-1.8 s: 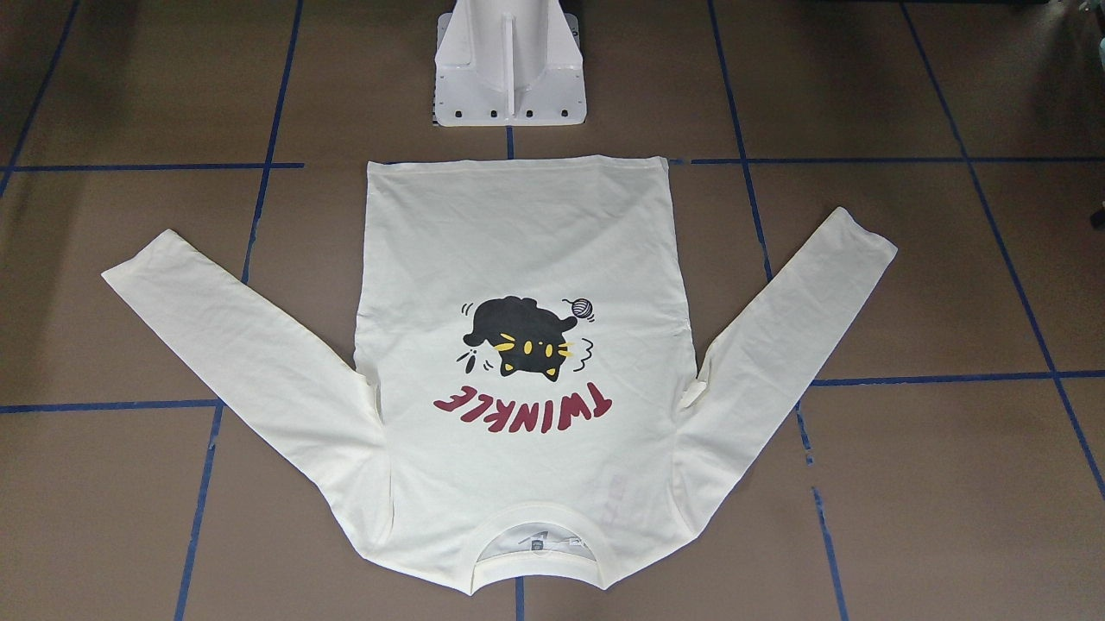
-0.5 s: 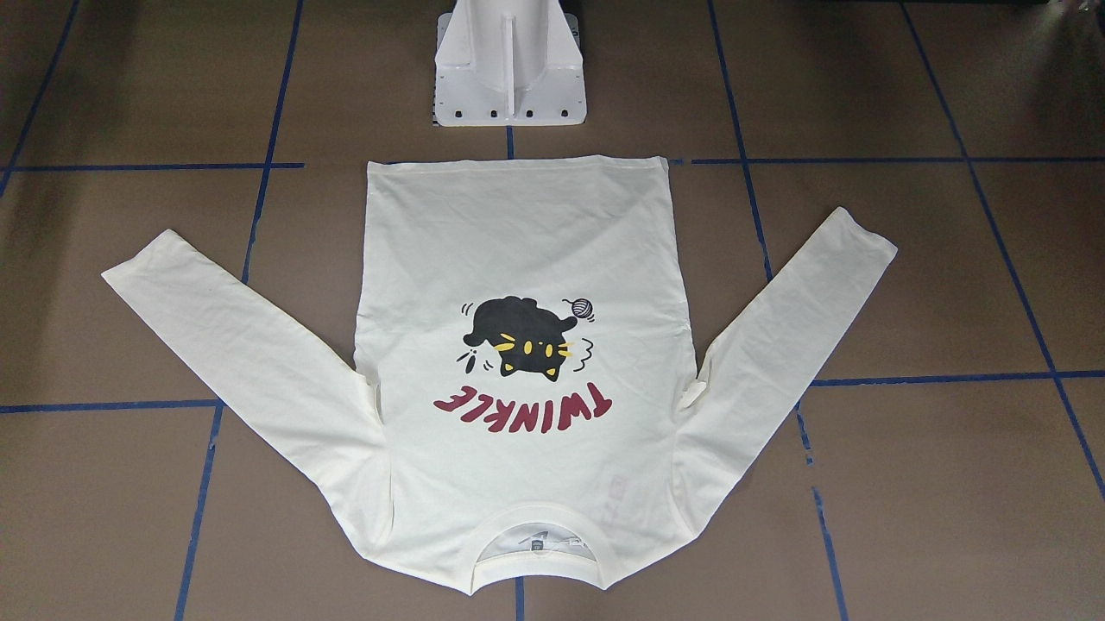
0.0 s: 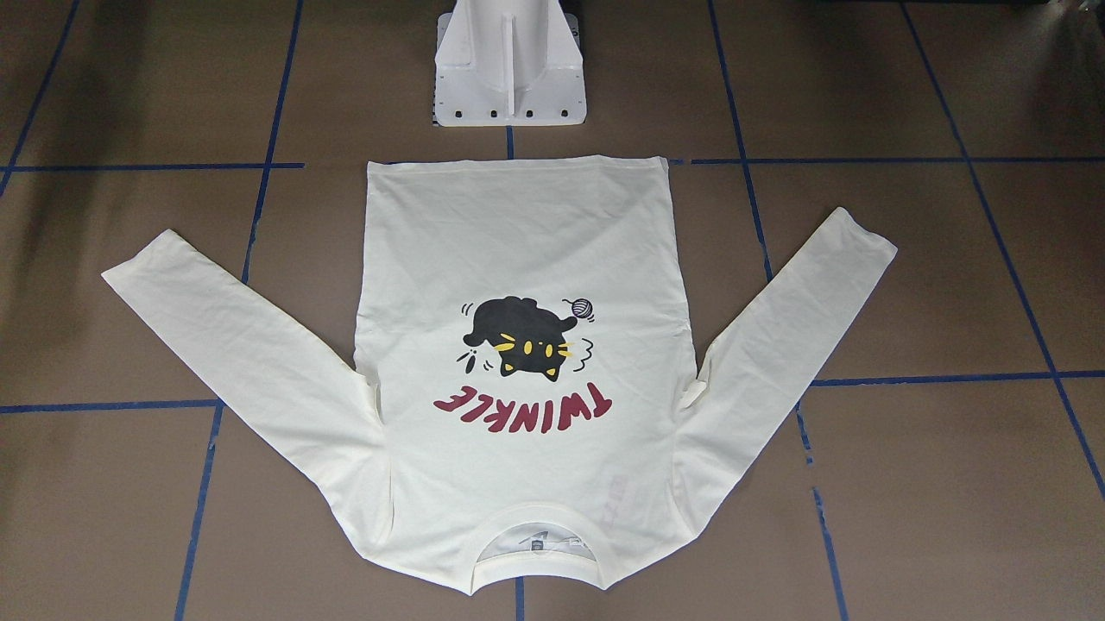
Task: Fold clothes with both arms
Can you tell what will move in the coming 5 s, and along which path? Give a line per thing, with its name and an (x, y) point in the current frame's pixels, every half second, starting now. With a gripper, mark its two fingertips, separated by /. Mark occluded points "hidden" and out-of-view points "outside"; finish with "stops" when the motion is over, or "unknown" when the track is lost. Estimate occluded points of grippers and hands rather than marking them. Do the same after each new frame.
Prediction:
cream long-sleeve shirt with cat print: (514, 369) (514, 369) (514, 369) (514, 369) (515, 369) (519, 370) (527, 372) (542, 372) (556, 371) stops
robot's right gripper: outside (55, 278)/(12, 283) (112, 271)/(76, 275) (132, 274)/(103, 277) (118, 280)/(114, 281) (124, 277)/(124, 277) (205, 310)/(205, 310) (373, 370)/(372, 370) (589, 386)/(589, 386) (682, 364)/(681, 364) (722, 368)/(667, 369)

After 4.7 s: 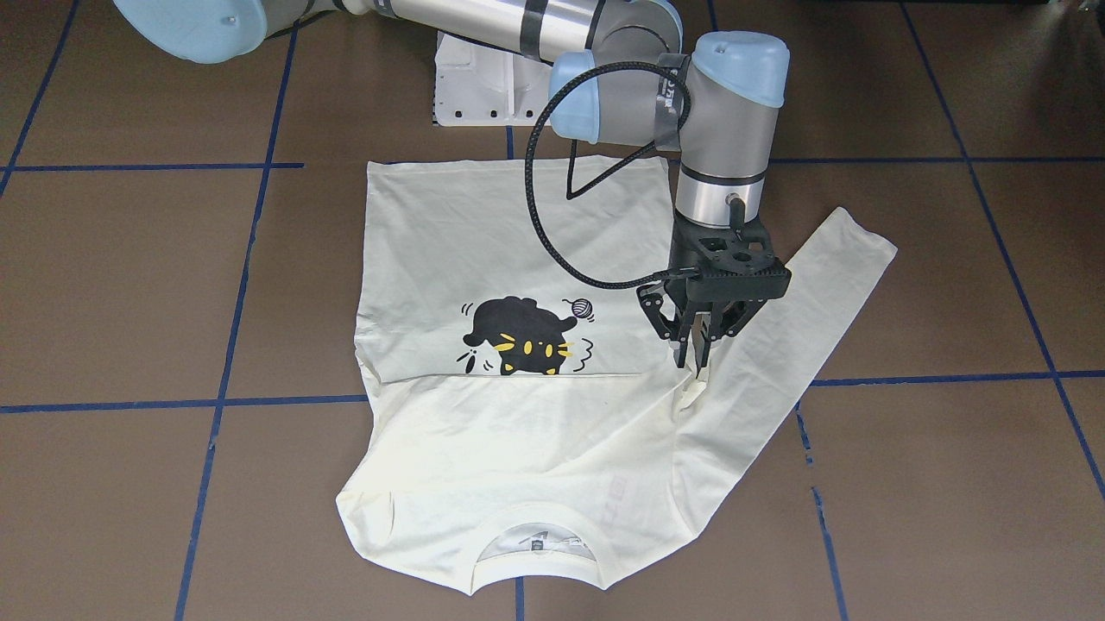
robot's left gripper: outside outside outside/(1088, 267) (1015, 270)/(948, 242) (941, 247)/(881, 222) (896, 232)/(843, 209) (868, 228)/(823, 209) (860, 226)/(819, 208) (854, 225)/(824, 212) (842, 231)/(841, 231) (836, 275)/(836, 275)
robot's right gripper: (695, 364)/(687, 364) (721, 379)/(648, 381) (575, 424)/(486, 432) (313, 431)/(220, 457) (126, 362)/(35, 394) (90, 329)/outside (83, 327)/outside stops

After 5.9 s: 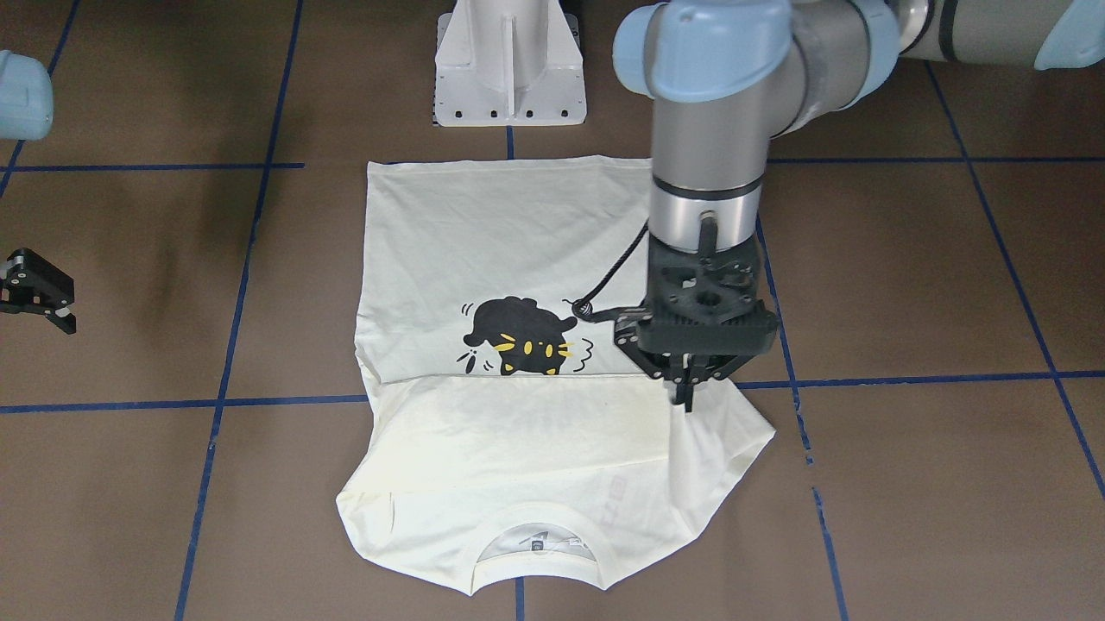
robot's left gripper: (690, 401)/(689, 400) (527, 385)/(525, 385) (434, 368)/(433, 368) (395, 364)/(373, 362) (438, 363)/(366, 346) (563, 348)/(496, 327) (680, 262)/(615, 242) (673, 204)/(618, 196) (663, 175)/(634, 174) (670, 168)/(643, 168) (671, 169)/(648, 169)
robot's right gripper: (72, 328)/outside (57, 330)/outside (45, 330)/outside (43, 331)/outside (72, 334)/outside (238, 304)/(161, 321) (354, 197)/(292, 204) (373, 146)/(327, 148) stops

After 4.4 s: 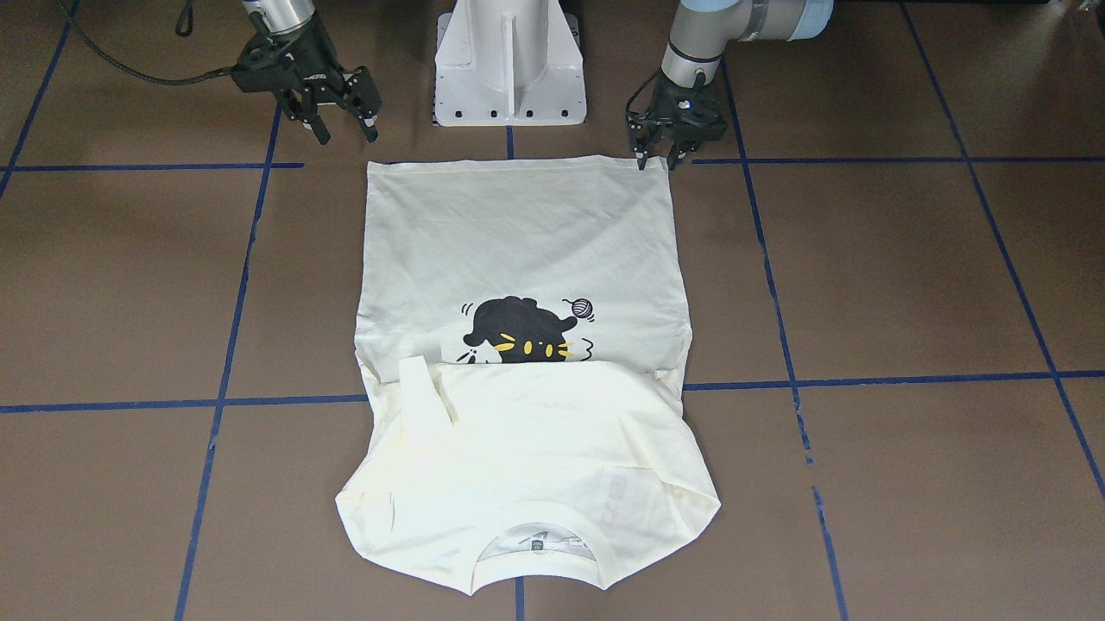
cream long-sleeve shirt with cat print: (527, 376) (527, 376) (527, 376) (527, 376) (526, 376) (525, 376) (525, 376) (525, 376) (525, 376) (527, 328) (529, 265)
robot's left gripper: (668, 168)/(640, 168) (671, 169)/(648, 169) (667, 169)/(651, 169) (664, 169)/(652, 169) (656, 167)/(656, 167) (648, 156)/(647, 156) (647, 154)/(646, 154) (647, 153)/(647, 153) (647, 152)/(647, 152) (649, 92)/(649, 92) (667, 9)/(666, 9)
robot's right gripper: (374, 141)/(330, 143) (373, 142)/(329, 144) (373, 142)/(329, 144) (373, 143)/(328, 145) (374, 143)/(332, 145) (388, 149)/(364, 147) (390, 167)/(364, 162) (387, 171)/(363, 167) (375, 173)/(373, 173) (362, 126)/(361, 126) (339, 44)/(338, 44)

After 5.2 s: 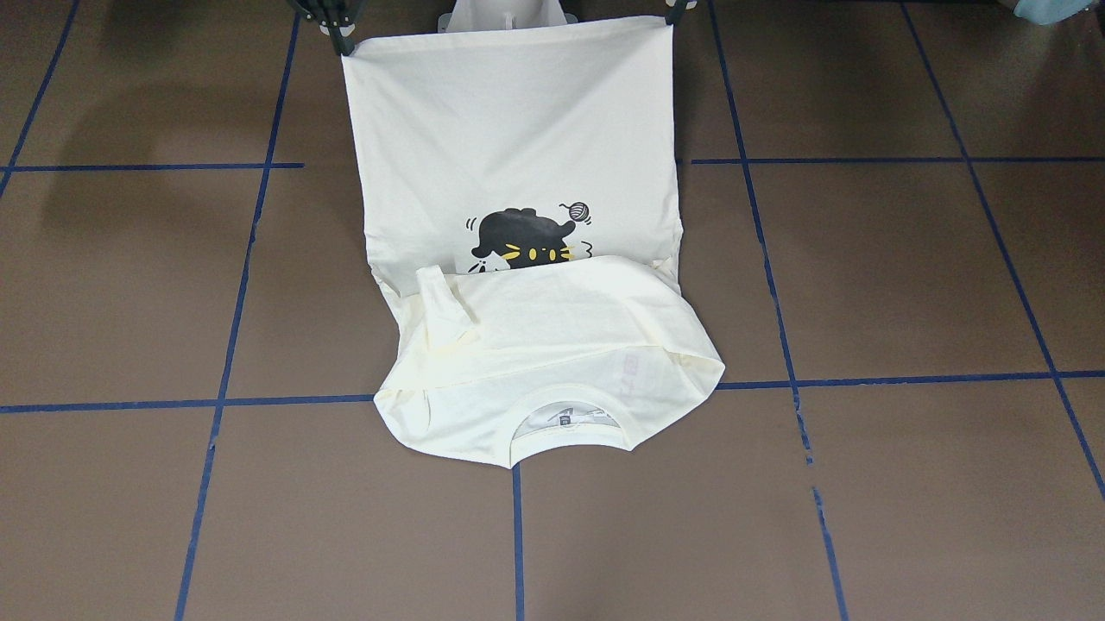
cream long-sleeve shirt with cat print: (530, 238) (540, 288) (542, 312) (543, 334) stops
robot's left gripper: (670, 24)/(670, 24) (713, 122)/(713, 122) (736, 233)/(736, 233) (727, 324)/(727, 324) (724, 370)/(724, 370) (724, 366)/(721, 366) (751, 299)/(700, 295) (709, 244)/(661, 240) (704, 234)/(661, 231) (693, 229)/(654, 225) (683, 224)/(650, 220)
robot's right gripper: (348, 55)/(347, 55) (356, 148)/(355, 148) (336, 247)/(334, 247) (369, 359)/(368, 359) (370, 400)/(368, 400) (371, 401)/(366, 400) (374, 399)/(324, 395) (377, 395)/(306, 391) stops

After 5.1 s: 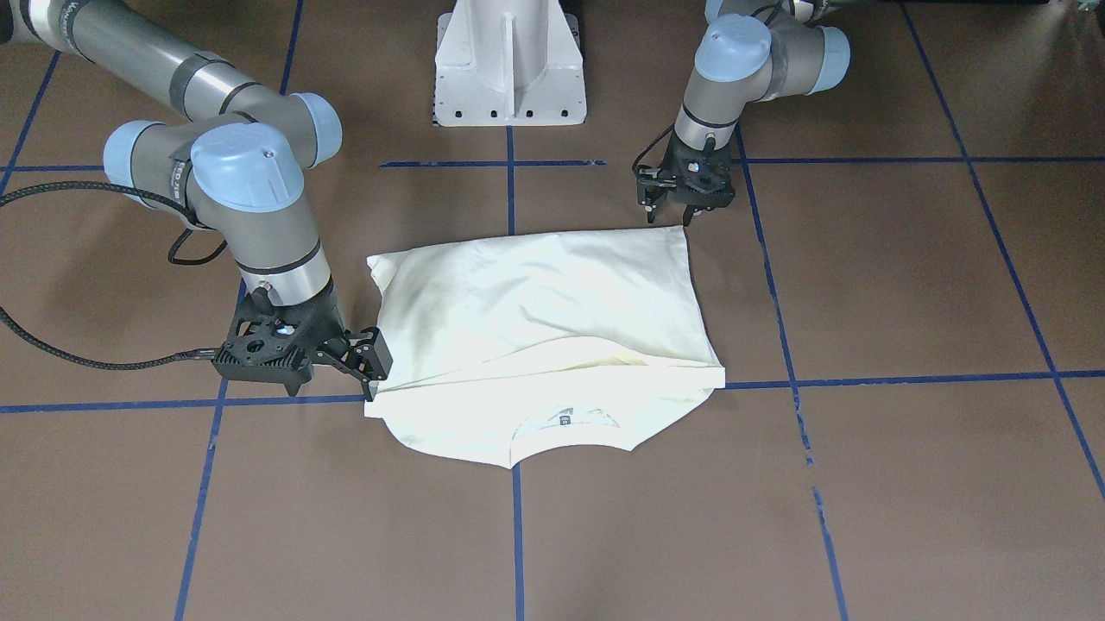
cream long-sleeve shirt with cat print: (544, 340) (544, 340) (544, 340) (544, 340) (544, 340) (544, 340) (559, 350) (578, 363) (596, 376) (615, 398) (634, 423)
robot's left gripper: (683, 224)/(650, 220) (683, 223)/(650, 220) (683, 223)/(651, 221) (679, 224)/(650, 223) (682, 227)/(653, 227) (682, 228)/(655, 228) (669, 229)/(668, 229) (690, 247)/(689, 247) (771, 347)/(770, 347) (820, 517)/(819, 516) (853, 553)/(829, 550)
robot's right gripper: (371, 397)/(301, 392) (370, 397)/(299, 393) (368, 398)/(298, 393) (365, 400)/(294, 395) (365, 400)/(294, 395) (363, 400)/(293, 395) (361, 399)/(291, 394) (358, 395)/(287, 391) (357, 395)/(287, 390) (351, 395)/(282, 389) (390, 382)/(321, 379)

